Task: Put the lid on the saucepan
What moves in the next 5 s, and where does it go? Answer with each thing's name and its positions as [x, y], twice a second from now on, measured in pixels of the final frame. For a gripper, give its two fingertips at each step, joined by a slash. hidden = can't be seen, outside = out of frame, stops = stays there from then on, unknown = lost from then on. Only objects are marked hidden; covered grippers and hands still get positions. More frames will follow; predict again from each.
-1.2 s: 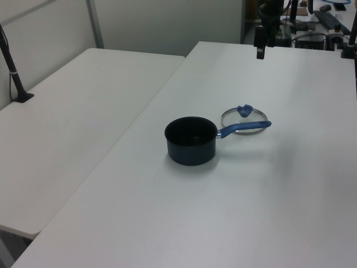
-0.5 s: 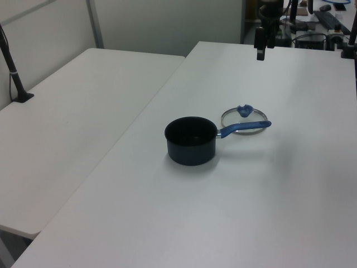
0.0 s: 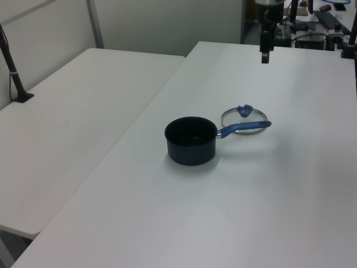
glass lid with blue knob: [244, 119] [244, 119] [244, 119] [244, 119] [244, 119] [242, 114] [239, 100] [217, 93] [202, 113] [193, 127] [191, 127]
gripper: [270, 51]/[265, 62] [268, 66]/[271, 77] [256, 97]/[260, 109] [244, 103]/[247, 116] [242, 105]/[244, 116] [242, 109]/[245, 119] [239, 95]/[239, 103] [221, 79]/[215, 87] [197, 105]/[190, 114] [195, 115]/[189, 124] [192, 117]/[185, 126]

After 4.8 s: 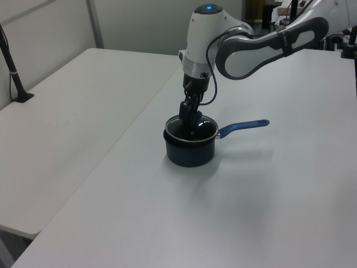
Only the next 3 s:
gripper: [193, 116]/[186, 125] [190, 115]/[183, 124] [188, 117]/[181, 126] [188, 118]/[181, 127] [189, 117]/[182, 127] [192, 112]/[182, 128] [218, 87]/[207, 103]

